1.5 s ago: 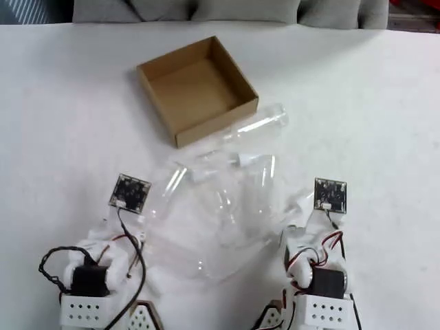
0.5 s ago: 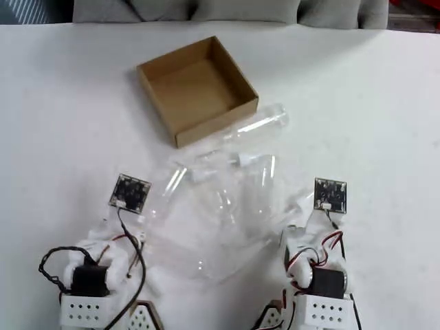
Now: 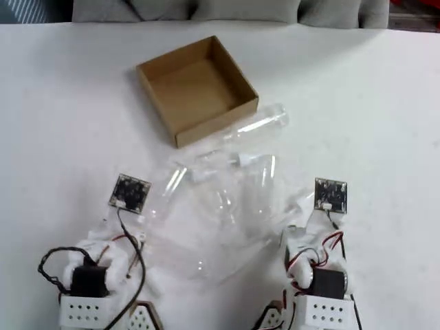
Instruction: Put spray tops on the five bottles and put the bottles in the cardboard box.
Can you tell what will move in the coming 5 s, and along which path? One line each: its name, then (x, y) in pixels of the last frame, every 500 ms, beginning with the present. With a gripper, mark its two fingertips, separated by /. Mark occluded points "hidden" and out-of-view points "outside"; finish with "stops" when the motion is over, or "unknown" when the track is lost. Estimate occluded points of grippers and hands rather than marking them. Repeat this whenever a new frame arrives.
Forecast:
clear plastic bottle: (166, 193) (166, 193) (166, 193) (166, 193) (166, 193) (166, 193) (166, 193) (164, 191) (142, 175) (100, 156) (107, 159)
left gripper: (128, 217)/(135, 219) (128, 212)/(135, 214) (128, 207)/(135, 209) (140, 198)/(147, 200) (147, 198)/(160, 204) (149, 199)/(188, 221) (146, 197)/(184, 214) (146, 199)/(175, 214) (128, 187)/(156, 194) (90, 172)/(124, 165) (89, 176)/(127, 171)
right gripper: (309, 230)/(317, 230) (309, 230)/(317, 230) (309, 230)/(317, 230) (309, 230)/(317, 230) (309, 230)/(317, 230) (309, 230)/(317, 230) (309, 230)/(317, 230) (309, 230)/(317, 230) (309, 230)/(317, 230) (311, 228)/(318, 228) (316, 216)/(325, 217)

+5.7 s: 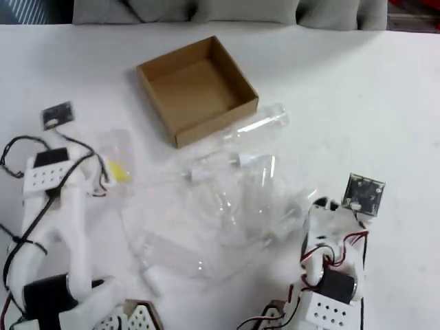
cardboard box: (197, 91) (197, 91) (197, 91) (197, 91) (198, 91) (198, 101) (214, 99) (220, 97) (212, 105) (206, 114) (204, 126)
clear plastic bottle: (252, 126) (252, 126) (252, 126) (252, 126) (253, 127) (257, 136) (261, 143) (264, 149) (265, 156) (267, 163) (268, 171)
clear plastic bottle: (259, 192) (259, 192) (259, 192) (259, 192) (259, 192) (260, 193) (262, 194) (264, 197) (267, 201) (270, 206) (274, 212)
clear plastic bottle: (217, 193) (217, 193) (217, 193) (217, 193) (217, 193) (217, 193) (217, 193) (217, 193) (217, 193) (216, 196) (212, 206)
white spray top with tube: (239, 160) (239, 160) (239, 160) (239, 160) (239, 160) (240, 162) (240, 164) (239, 169) (238, 176) (238, 184) (241, 195)
left gripper: (87, 182)/(131, 179) (80, 190)/(121, 184) (73, 197)/(111, 190) (71, 198)/(107, 191) stops
right gripper: (324, 199)/(333, 201) (303, 162)/(315, 160) (281, 125)/(297, 120) (253, 96)/(273, 89) (238, 96)/(257, 88) (240, 107)/(252, 102) (254, 112)/(262, 112) (256, 116)/(265, 117) (248, 121)/(257, 121) (242, 127)/(250, 126) (241, 134)/(250, 132)

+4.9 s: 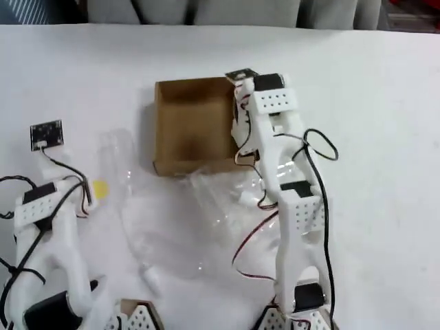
clear plastic bottle: (118, 164) (118, 164) (121, 164) (122, 164) (122, 164) (122, 164) (122, 165) (117, 172) (107, 184) (102, 191) (98, 196)
left gripper: (72, 195)/(107, 188) (72, 195)/(107, 188) (71, 193)/(107, 186) (70, 174)/(109, 169) (85, 131)/(126, 133) (106, 111)/(136, 118) (121, 121)/(146, 132) (97, 130)/(122, 139) (73, 143)/(97, 155) (64, 154)/(86, 168) (52, 158)/(75, 173)
right gripper: (241, 135)/(249, 133) (241, 130)/(256, 127) (264, 152)/(281, 152) (302, 199)/(318, 203) (306, 217)/(321, 222) stops

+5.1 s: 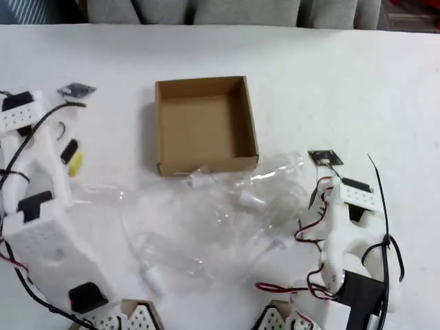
left gripper: (50, 159)/(73, 175) (55, 145)/(76, 166) (94, 189)/(99, 223) (101, 188)/(103, 222) (107, 188)/(108, 221) (111, 184)/(114, 216) (115, 181)/(120, 211) (113, 181)/(122, 211) (104, 166)/(131, 186) (106, 161)/(139, 165) (108, 157)/(142, 158)

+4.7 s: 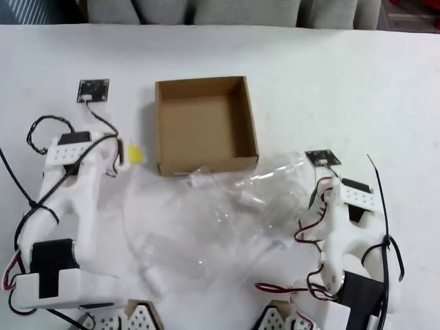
clear plastic bottle: (98, 190) (99, 188) (100, 186) (105, 182) (107, 179) (108, 166) (95, 164) (79, 165) (60, 160) (50, 159) (46, 159)
left gripper: (107, 159)/(142, 156) (108, 155)/(142, 160) (110, 151)/(142, 163) (115, 155)/(145, 172) (115, 156)/(140, 171) (107, 141)/(135, 146) (87, 141)/(117, 138) (64, 146)/(95, 136) (42, 148)/(70, 134) (30, 150)/(57, 133) (26, 150)/(52, 133)
right gripper: (306, 218)/(321, 222) (306, 218)/(321, 222) (306, 218)/(321, 222) (306, 218)/(321, 222) (306, 218)/(321, 222) (306, 218)/(321, 222) (300, 212)/(316, 212) (293, 205)/(311, 199) (210, 266)/(220, 250) (164, 298)/(171, 277) (156, 299)/(164, 277)

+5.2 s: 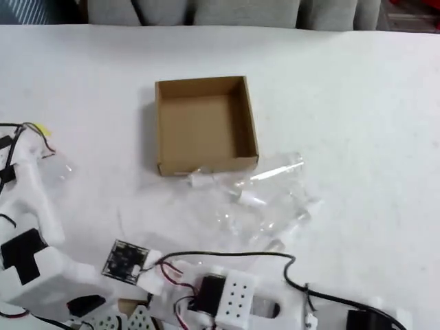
clear plastic bottle: (44, 159) (43, 162) (44, 162) (53, 165) (68, 169) (71, 169) (71, 169) (74, 169) stops
clear plastic bottle: (175, 256) (177, 248) (181, 238) (185, 228) (179, 239) (172, 260) (159, 288) (162, 282) stops
white spray top with tube: (145, 267) (147, 264) (162, 248) (224, 226) (330, 232) (374, 240) (383, 242) (383, 241) (383, 238) (388, 243) (397, 251)
left gripper: (24, 151)/(50, 133) (20, 152)/(46, 134) (23, 153)/(49, 136) (36, 154)/(64, 140) (54, 153)/(84, 142) (56, 151)/(87, 141) (57, 151)/(87, 141) (60, 151)/(90, 141) stops
right gripper: (153, 300)/(162, 278) (158, 286)/(162, 275) (175, 267)/(181, 259) (245, 241)/(252, 234) (345, 240)/(353, 236) (384, 252)/(393, 250) (392, 257)/(401, 256) (391, 259)/(399, 259) (395, 257)/(403, 259) (397, 259)/(405, 263) (404, 269)/(411, 274)

